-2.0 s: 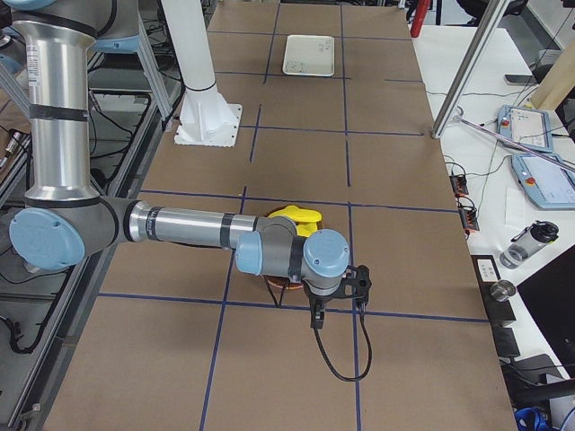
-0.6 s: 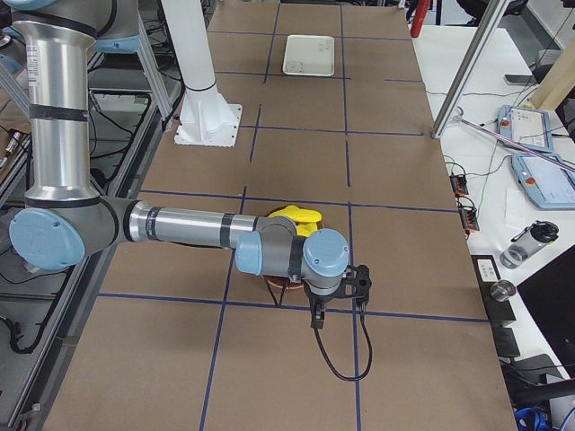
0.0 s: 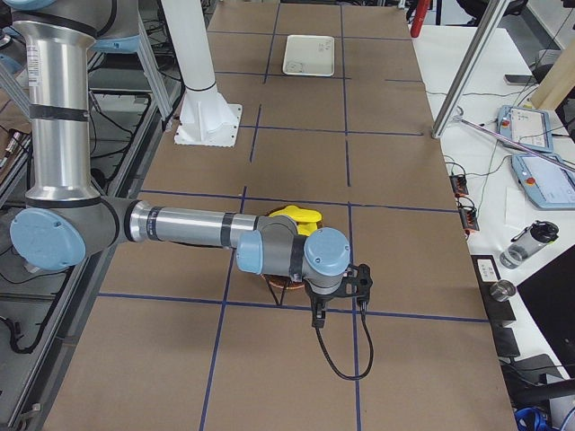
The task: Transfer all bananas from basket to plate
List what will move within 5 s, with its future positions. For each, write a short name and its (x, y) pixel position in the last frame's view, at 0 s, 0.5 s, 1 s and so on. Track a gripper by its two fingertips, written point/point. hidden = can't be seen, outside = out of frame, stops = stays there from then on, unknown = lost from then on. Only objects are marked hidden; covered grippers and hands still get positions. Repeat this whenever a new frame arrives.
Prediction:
robot's right gripper: (320, 283)/(317, 317) (320, 283)/(317, 317) (321, 281)/(319, 315) (324, 275)/(323, 308) (329, 262)/(330, 295) (329, 248)/(331, 280) (322, 216)/(325, 245) (302, 218)/(305, 244) (289, 220)/(290, 245) (284, 229)/(285, 253) (279, 239)/(280, 261)

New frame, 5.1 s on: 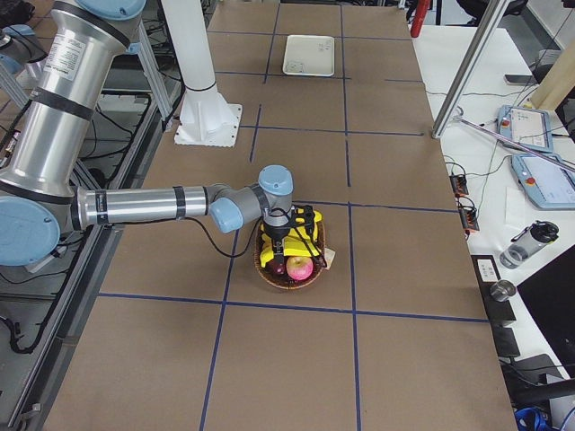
curved yellow banana: (289, 251) (291, 250) (292, 249) (297, 246) (306, 226) (316, 180) (327, 133) (322, 111) (313, 95) (304, 79) (304, 75)
robot's left gripper: outside outside outside outside outside outside outside outside (343, 15)/(345, 16) (337, 37)/(341, 34) (324, 53)/(332, 45)
robot's right gripper: (278, 240)/(279, 261) (275, 243)/(276, 262) (273, 247)/(275, 264) (276, 249)/(277, 258) (282, 238)/(283, 249) (308, 187)/(309, 198) (315, 132)/(316, 141) (306, 110)/(306, 119) (294, 90)/(294, 98) (286, 76)/(286, 85) (286, 71)/(286, 79)

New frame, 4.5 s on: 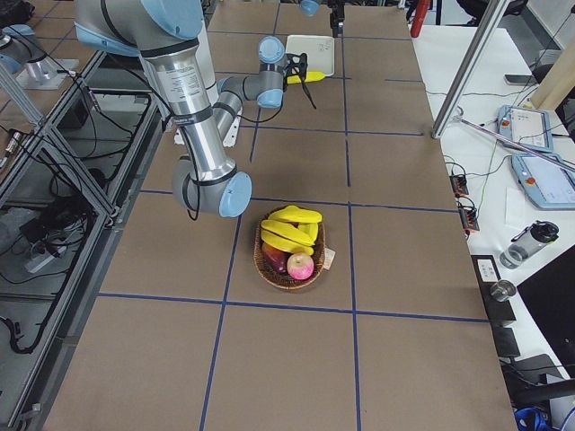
curved yellow banana: (304, 78) (304, 75) (304, 71) (305, 68) (304, 67) (308, 66) (316, 63) (315, 45) (312, 39) (308, 35) (309, 35)
robot's left gripper: (336, 38)/(341, 34) (324, 53)/(331, 46) (308, 71)/(316, 63) (306, 76)/(313, 69) (308, 75)/(311, 72) (309, 75)/(311, 72) (322, 72)/(325, 71) (325, 55)/(327, 56) (315, 37)/(317, 39) stops
robot's right gripper: (286, 76)/(286, 85) (286, 71)/(286, 79) (286, 67)/(286, 75) (286, 66)/(286, 75) (286, 66)/(286, 75) (286, 57)/(285, 79) (289, 53)/(288, 76) (305, 62)/(302, 85) (313, 71)/(308, 93) (315, 78)/(309, 100) (315, 78)/(309, 101)

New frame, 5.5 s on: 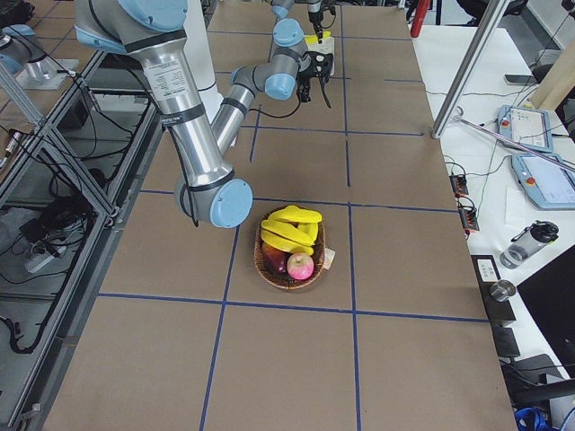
thick yellow banana: (296, 215) (296, 215) (296, 215) (296, 215) (296, 215) (296, 215) (296, 214) (296, 214) (296, 213) (296, 202) (304, 166)
robot's left gripper: (319, 40)/(320, 43) (318, 36)/(322, 44) (322, 27)/(326, 34) stops
robot's right gripper: (314, 78)/(308, 100) (314, 80)/(308, 102) (308, 109)/(304, 131) (292, 151)/(289, 172) (285, 178)/(283, 199) (284, 194)/(284, 211) (283, 200)/(283, 217) (285, 205)/(284, 221) (284, 208)/(284, 219) (285, 201)/(284, 210) (291, 170)/(291, 179)

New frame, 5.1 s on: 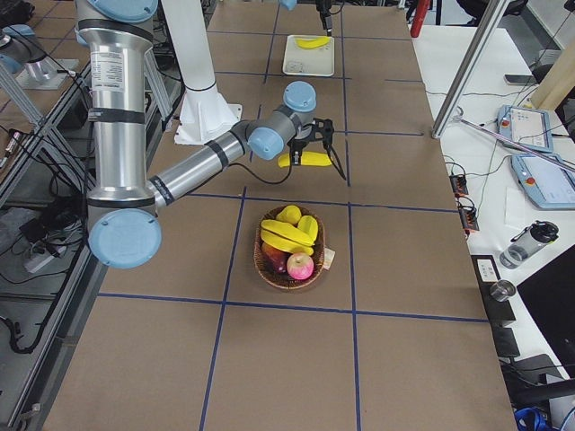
thick yellow banana: (305, 159) (302, 133) (299, 107) (296, 82) (295, 77) (295, 76) (295, 76) (296, 77) (301, 77) (303, 64) (304, 51)
robot's left gripper: (326, 29)/(330, 35) (329, 45)/(334, 49) (326, 63)/(333, 62) (313, 76)/(321, 71) (304, 81)/(312, 76) (301, 83)/(308, 78) (303, 84)/(305, 82) (303, 84)/(306, 82) (317, 81)/(320, 81) (320, 62)/(322, 64) (315, 49)/(317, 52)
robot's right gripper: (294, 162)/(293, 171) (298, 111)/(298, 120) (290, 86)/(290, 94) (286, 76)/(286, 85) (285, 74)/(285, 82) (285, 73)/(285, 82) (285, 73)/(285, 82) (284, 65)/(284, 85) (286, 60)/(286, 82) (295, 64)/(294, 86) (300, 68)/(298, 90)

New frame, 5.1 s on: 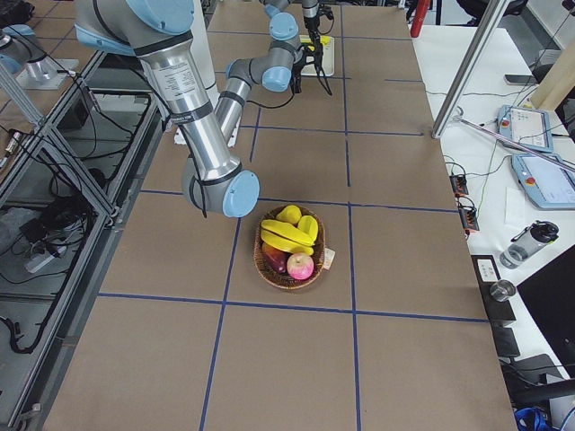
robot's left gripper: (315, 48)/(317, 51) (316, 47)/(318, 50) (316, 43)/(319, 52) (317, 39)/(320, 48) (320, 40)/(324, 48) (322, 46)/(328, 53) (319, 59)/(325, 64) stops
robot's right gripper: (300, 69)/(299, 91) (300, 69)/(299, 91) (301, 69)/(300, 91) (308, 81)/(305, 103) (298, 117)/(295, 139) (278, 161)/(277, 184) (276, 191)/(272, 213) (276, 211)/(271, 233) (275, 217)/(269, 238) (276, 218)/(271, 234) (277, 216)/(275, 225)

